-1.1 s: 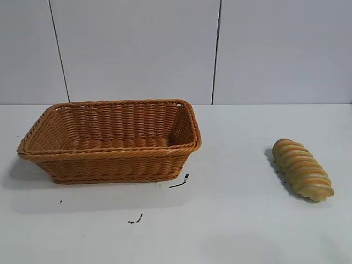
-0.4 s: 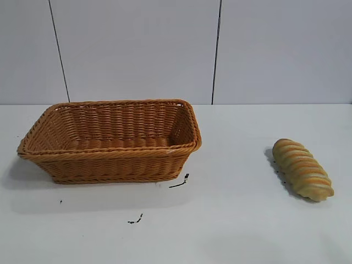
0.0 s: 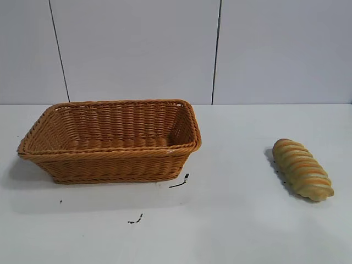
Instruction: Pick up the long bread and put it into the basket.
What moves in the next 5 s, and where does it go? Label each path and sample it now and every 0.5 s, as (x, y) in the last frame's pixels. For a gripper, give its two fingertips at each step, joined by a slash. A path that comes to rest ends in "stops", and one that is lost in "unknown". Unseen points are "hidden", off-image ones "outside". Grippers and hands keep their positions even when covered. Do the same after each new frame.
long striped bread: (302, 169) (302, 169) (302, 169) (302, 169) (302, 170) (302, 170) (304, 144) (235, 111) (167, 78) (133, 91) (116, 126)
black robot gripper: outside outside (315, 121)/(351, 117) (289, 157)/(342, 153) (273, 169)/(319, 165) (283, 173)/(315, 169) (291, 147)/(313, 142) (223, 115)/(243, 109) (156, 84)/(172, 76) (124, 96)/(138, 87) (107, 130)/(121, 120)

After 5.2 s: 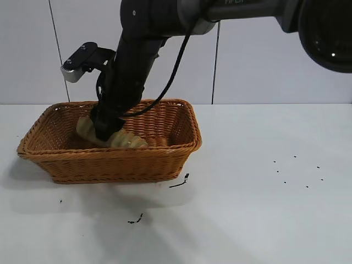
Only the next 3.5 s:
long striped bread: (111, 137) (102, 145) stops
black robot gripper: (102, 140)/(116, 131) (107, 75)/(148, 64) (215, 62)/(256, 60) (257, 41)/(296, 39) (299, 20)/(336, 18) outside outside outside

